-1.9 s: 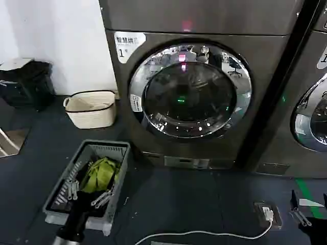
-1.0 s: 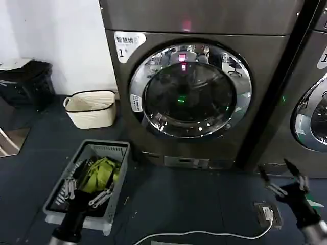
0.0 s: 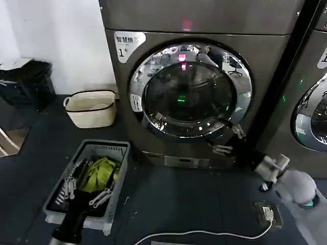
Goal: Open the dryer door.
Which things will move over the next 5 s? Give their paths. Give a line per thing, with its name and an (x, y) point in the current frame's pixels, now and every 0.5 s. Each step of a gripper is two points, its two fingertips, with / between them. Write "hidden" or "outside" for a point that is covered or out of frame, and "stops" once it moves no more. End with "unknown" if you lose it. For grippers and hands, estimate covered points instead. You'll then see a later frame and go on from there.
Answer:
round chrome-rimmed glass dryer door: (190, 92) (190, 92) (190, 92) (190, 92) (190, 92) (190, 92) (190, 92) (189, 97) (190, 107) (196, 117) (200, 124)
left gripper: (86, 160)/(114, 169) (87, 160)/(115, 170) (87, 161)/(114, 171) (86, 161)/(114, 172) (85, 161)/(113, 171) (83, 160)/(112, 170) (82, 159)/(111, 168) (80, 157)/(109, 167) (73, 154)/(103, 161) (77, 138)/(104, 145) (100, 107)/(123, 116)
right gripper: (202, 136)/(218, 117) (184, 126)/(199, 106) (166, 119)/(180, 100) (153, 116)/(167, 97) (143, 115)/(156, 95) (136, 116)/(147, 95) (132, 119)/(141, 98) (136, 131)/(142, 108) (146, 147)/(151, 119) (166, 164)/(168, 129) (194, 167)/(191, 135)

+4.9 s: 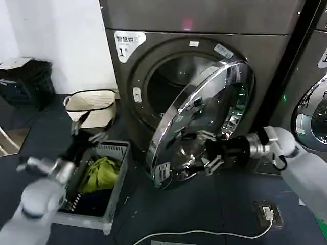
round chrome-rimmed glass dryer door: (200, 124) (200, 124) (208, 130) (250, 150) (289, 149) (300, 144) (304, 140) (307, 139) stops
left gripper: (90, 111)/(114, 118) (137, 94)/(155, 108) (181, 117)/(185, 132) (221, 127)/(229, 149) (255, 130)/(267, 157) (256, 129)/(269, 155) (248, 128)/(262, 151) (203, 131)/(219, 148) (125, 146)/(140, 155) (93, 161)/(102, 167) (78, 166)/(87, 170)
right gripper: (187, 169)/(183, 136) (224, 159)/(225, 129) (282, 200)/(288, 172) outside outside outside outside outside outside outside outside

